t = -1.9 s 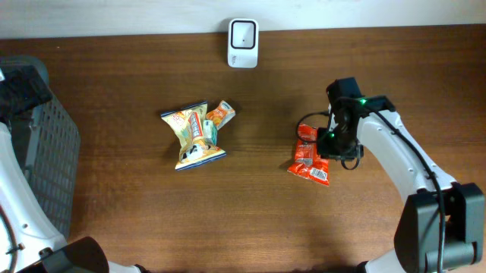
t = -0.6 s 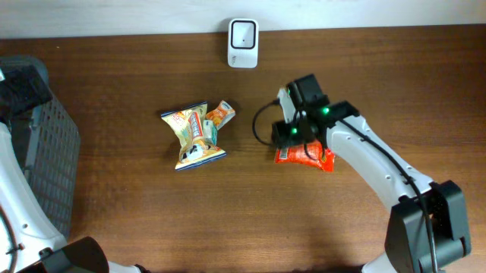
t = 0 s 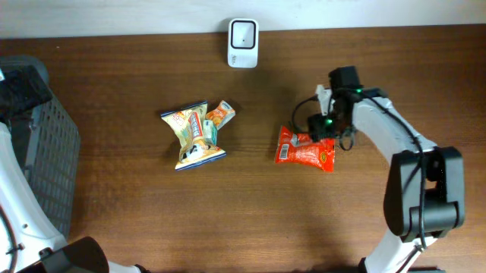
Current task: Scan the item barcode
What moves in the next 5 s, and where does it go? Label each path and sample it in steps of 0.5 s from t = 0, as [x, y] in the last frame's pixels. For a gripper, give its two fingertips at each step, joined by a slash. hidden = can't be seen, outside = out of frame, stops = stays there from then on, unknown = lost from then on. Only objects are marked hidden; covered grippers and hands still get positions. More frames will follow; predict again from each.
red snack bag: [305, 149] [306, 155] [308, 155] [308, 155] [313, 152] [317, 150] [316, 150] [303, 148] [294, 155] [304, 148] [300, 156]
robot's right gripper: [309, 135]/[330, 131] [302, 173]/[323, 171] [270, 147]/[287, 136] [277, 167]/[279, 166] [283, 145]/[286, 144] [294, 126]/[310, 126] [328, 148]/[345, 154] [302, 143]/[314, 146] [306, 153]/[306, 153] [314, 138]/[314, 138] [300, 155]/[319, 154]

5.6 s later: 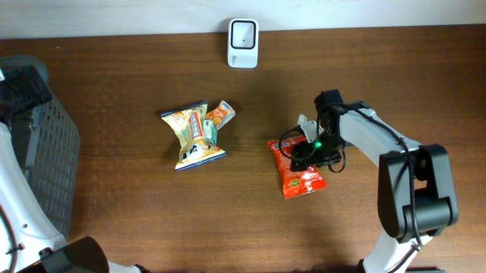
red snack bag: [296, 167] [293, 166] [291, 165] [288, 164] [279, 164] [261, 160] [268, 160] [299, 162] [300, 162] [300, 162] [293, 162]
robot's right gripper: [293, 170]/[312, 166] [287, 168]/[302, 166] [305, 152]/[323, 150] [300, 163]/[312, 164] [291, 166]/[296, 168] [267, 167]/[273, 168] [279, 167]/[279, 167] [293, 145]/[293, 145] [301, 161]/[314, 156] [307, 156]/[321, 149] [296, 159]/[296, 158]

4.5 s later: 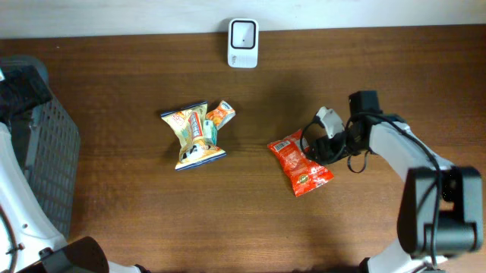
red snack bag: [300, 162] [293, 162] [295, 127] [292, 121] [283, 84] [275, 47] [267, 17] [263, 17] [265, 21] [264, 22] hidden
robot's right gripper: [307, 156]/[321, 149] [296, 159]/[296, 158] [299, 124]/[299, 124] [299, 121]/[299, 120] [290, 57]/[290, 56] [273, 10]/[273, 9] [261, 20]/[261, 19] [260, 20]/[260, 19] [262, 22]/[262, 22] [263, 25]/[263, 25] [319, 52]/[320, 52]

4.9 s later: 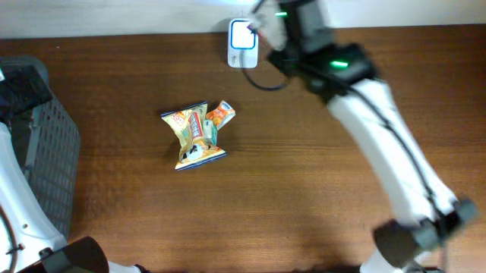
red snack bag: hidden [390, 99] [377, 144] stops
small orange tissue pack: [219, 115] [219, 115] [219, 115] [219, 115] [219, 115] [221, 114] [254, 111] [280, 93] [285, 84] [275, 59] hidden
robot's right gripper: [288, 39]/[288, 38] [395, 95]/[395, 95] [372, 137]/[391, 148] [286, 70]/[315, 72] [218, 113]/[233, 115] [225, 115]/[228, 116] [261, 110]/[261, 110] [288, 93]/[288, 93] [290, 85]/[290, 85] [272, 73]/[272, 73] [265, 7]/[265, 7]

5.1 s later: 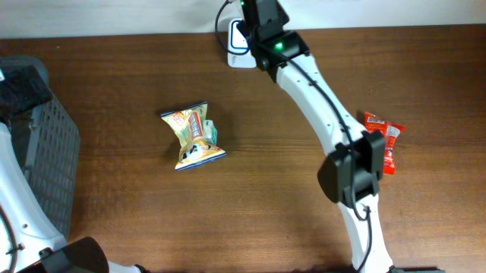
small orange tissue pack: hidden hidden hidden hidden hidden [355, 91] [351, 112] [347, 134] [345, 143] stops
small teal tissue pack: [209, 133] [209, 133] [209, 133] [209, 133] [209, 133] [209, 133] [209, 133] [209, 133] [213, 134] [217, 136] [218, 138]
robot's right gripper: [260, 8]/[260, 8] [251, 26]/[251, 26] [249, 28]/[249, 28] [249, 35]/[249, 35] [288, 48]/[288, 48] [358, 112]/[358, 112] [355, 110]/[378, 116] [229, 103]/[249, 99] [206, 128]/[225, 123] [259, 117]/[279, 113] [219, 123]/[221, 123]

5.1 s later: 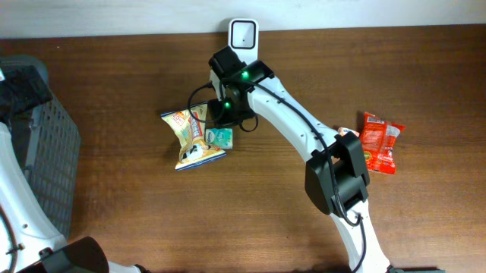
small teal tissue pack: [219, 138] [219, 138] [221, 138] [240, 132] [251, 127] [253, 127] [267, 118] [271, 115] [271, 115] [267, 108] [263, 94]
robot's right gripper: [218, 124]/[219, 124] [216, 131]/[216, 131] [217, 142]/[218, 142] [243, 134]/[249, 133] [227, 116]/[240, 111] [232, 144]/[245, 139] [269, 118]/[287, 113] [274, 112]/[285, 113] [272, 121]/[280, 122] [272, 123]/[272, 123] [268, 99]/[268, 99]

